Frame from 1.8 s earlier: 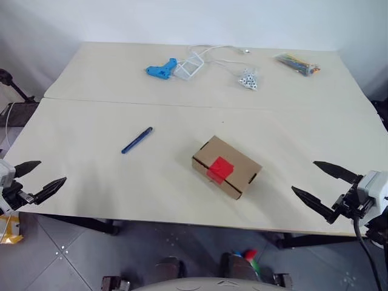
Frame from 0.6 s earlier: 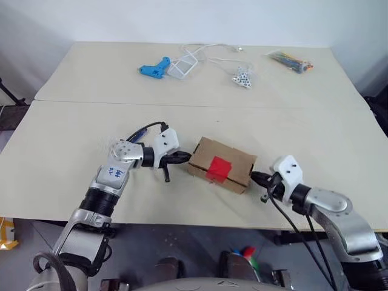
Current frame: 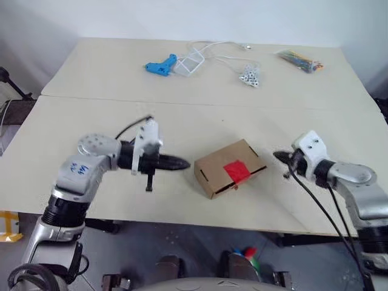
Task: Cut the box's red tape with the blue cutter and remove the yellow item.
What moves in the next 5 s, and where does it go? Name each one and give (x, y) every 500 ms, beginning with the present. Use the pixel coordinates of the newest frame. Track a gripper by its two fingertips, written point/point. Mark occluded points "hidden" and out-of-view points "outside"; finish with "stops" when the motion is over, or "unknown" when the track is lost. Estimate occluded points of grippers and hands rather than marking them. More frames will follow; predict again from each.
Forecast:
cardboard box with red tape: (229, 169) (223, 163) (230, 159) (233, 156) (229, 156) (234, 157) (235, 158) stops
blue cutter: hidden (135, 138) (135, 138) (135, 138) (127, 141) (133, 139) (134, 139) (132, 139) (136, 140) (171, 181) (204, 203)
left gripper: (190, 163)/(190, 165) (201, 160)/(201, 162) (214, 170)/(213, 173) (202, 156)/(204, 163) (88, 139)/(106, 157) (85, 145)/(106, 158) (105, 140)/(125, 150) (123, 141)/(132, 147) (129, 147)/(131, 150) (161, 180)/(161, 186) (187, 200)/(187, 205)
right gripper: (273, 153)/(273, 155) (241, 172)/(241, 175) (247, 156)/(247, 159) (265, 144)/(263, 149) (275, 121)/(263, 148) (284, 129)/(273, 163) (285, 138)/(274, 174) (286, 141)/(272, 176) (287, 138)/(271, 173) (247, 169)/(241, 207) (228, 194)/(227, 212)

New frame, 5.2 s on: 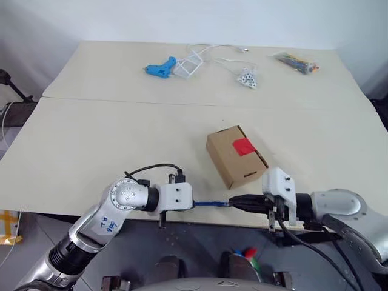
blue cutter: (214, 204) (210, 210) (209, 210) (210, 212) (212, 211) (217, 208) (217, 208) (218, 206) (222, 192) (228, 191) (229, 189)
left gripper: (195, 202)/(195, 206) (197, 205)/(196, 228) (197, 202)/(198, 219) (196, 209)/(197, 216) (199, 208)/(199, 214) (202, 205)/(202, 210) (202, 204)/(202, 209) (204, 202)/(204, 207) (205, 185)/(204, 191) (212, 183)/(211, 189) (213, 181)/(212, 188)
right gripper: (229, 200)/(229, 203) (239, 209)/(239, 211) (246, 210)/(246, 213) (243, 208)/(243, 210) (234, 205)/(234, 208) (227, 205)/(227, 208) (213, 204)/(213, 207) (222, 206)/(222, 209) (255, 195)/(248, 201) (227, 189)/(224, 193) (227, 189)/(225, 192)

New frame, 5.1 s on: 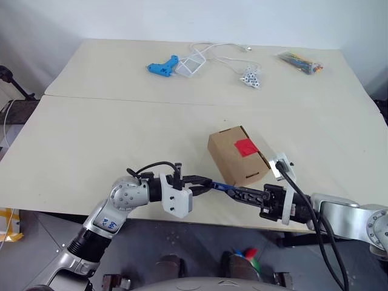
blue cutter: (229, 189) (228, 188) (236, 190) (292, 197) (331, 167) (296, 127) (285, 135) (280, 140) (280, 145) (274, 146) (278, 152)
left gripper: (213, 181)/(212, 187) (213, 179)/(212, 190) (201, 175)/(202, 191) (158, 164)/(162, 176) (193, 153)/(192, 155) (230, 138)/(230, 141) (233, 141)/(232, 143) (234, 142)/(233, 145) (234, 143)/(234, 145) (236, 145)/(235, 147) (238, 146)/(237, 148)
right gripper: (227, 189)/(226, 192) (228, 189)/(227, 192) (243, 192)/(241, 195) (307, 202)/(305, 206) (345, 172)/(343, 175) (304, 131)/(302, 134) (289, 138)/(287, 141) (283, 142)/(282, 145) (283, 147)/(282, 150) (278, 151)/(277, 154) (284, 162)/(282, 165)

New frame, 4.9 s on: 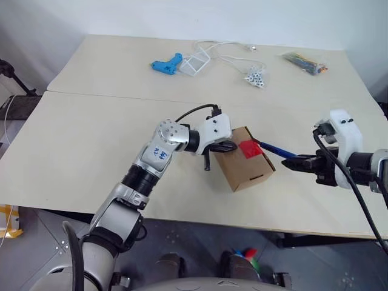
blue cutter: (277, 150) (281, 158) (281, 157) (282, 157) (283, 156) (286, 159) (285, 158) (282, 157) (281, 158) (290, 166) (348, 143)
left gripper: (238, 145)/(237, 148) (238, 146)/(238, 149) (238, 146)/(238, 149) (239, 146)/(238, 149) (239, 146)/(238, 149) (241, 147)/(240, 150) (242, 148)/(241, 150) (243, 149)/(242, 151) (243, 150)/(242, 152) (244, 151)/(244, 153) (235, 149)/(235, 152)
right gripper: (283, 160)/(281, 163) (287, 172)/(286, 175) (288, 172)/(287, 175) (288, 172)/(287, 174) (289, 170)/(288, 173) (294, 177)/(293, 180) (294, 177)/(293, 180) (293, 174)/(292, 176) (293, 175)/(292, 177) (307, 183)/(306, 186) (356, 165)/(355, 167)

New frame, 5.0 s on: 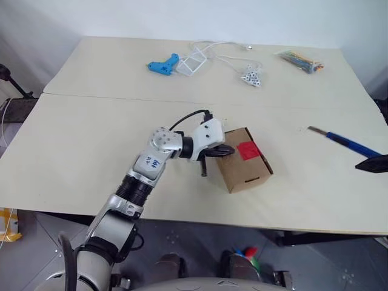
cardboard box with red tape: (242, 160) (238, 159) (237, 159) (236, 159) (218, 167) (214, 173) (215, 175) (215, 175) (215, 175) (215, 176) (218, 176)
blue cutter: (348, 143) (347, 140) (335, 150) (331, 156) (329, 155) (330, 156) stops
left gripper: (235, 149)/(235, 152) (196, 145)/(195, 148) (192, 163)/(191, 165) (211, 163)/(210, 165) (196, 169)/(195, 171) (186, 165)/(185, 167) (207, 161)/(207, 164) (211, 163)/(210, 165) stops
right gripper: (356, 165)/(355, 167) (346, 157)/(344, 159) (308, 151)/(307, 154) (261, 159)/(260, 162) (247, 166)/(245, 170) (261, 167)/(255, 174) (241, 156)/(227, 165) (242, 158)/(226, 167) (247, 159)/(230, 167) (248, 159)/(232, 169) (248, 158)/(234, 174)

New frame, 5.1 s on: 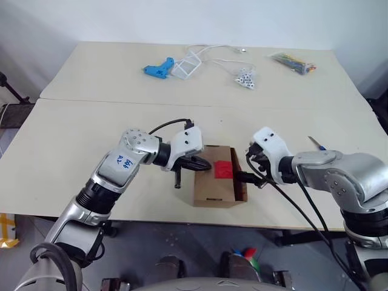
cardboard box with red tape: (219, 176) (221, 178) (221, 178) (219, 178) (220, 178) (240, 174) (275, 165) (287, 159) (297, 158) stops
blue cutter: (332, 158) (330, 158) (329, 158) (327, 157) (328, 158) (334, 159) (339, 160) stops
left gripper: (212, 165)/(211, 168) (210, 166)/(210, 169) (210, 168)/(209, 170) (208, 168)/(207, 170) (209, 169)/(208, 171) (225, 164)/(224, 167) (250, 158)/(250, 160) (259, 164)/(258, 166) (274, 170)/(273, 172) (271, 172)/(270, 174) (257, 174)/(257, 176)
right gripper: (247, 158)/(234, 175) (253, 166)/(242, 181) (250, 173)/(249, 175) (235, 174)/(234, 176) (235, 178)/(233, 180) (256, 173)/(254, 175) (291, 158)/(289, 161) (295, 146)/(293, 148) (307, 144)/(305, 146) (303, 145)/(301, 147) (306, 144)/(304, 146)

